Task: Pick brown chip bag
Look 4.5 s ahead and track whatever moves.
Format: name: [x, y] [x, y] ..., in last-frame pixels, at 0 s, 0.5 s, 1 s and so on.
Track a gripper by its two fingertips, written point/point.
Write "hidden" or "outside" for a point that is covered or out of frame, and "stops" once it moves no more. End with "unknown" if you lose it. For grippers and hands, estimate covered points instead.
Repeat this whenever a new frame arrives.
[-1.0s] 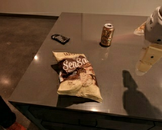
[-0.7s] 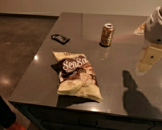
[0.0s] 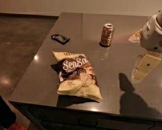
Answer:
brown and yellow chip bag: [77, 77] [77, 77] [77, 77] [77, 77] [77, 77] [76, 77] [75, 76] [75, 74] [77, 69] [85, 55]
robot gripper: [129, 40]/[134, 82] [121, 46]/[125, 89] [109, 52]/[110, 94] [96, 55]/[93, 96] [90, 59]/[86, 98] [86, 62]/[83, 99] [84, 66]/[80, 94] [83, 67]/[79, 88] [84, 65]/[81, 78] [93, 51]/[89, 63]

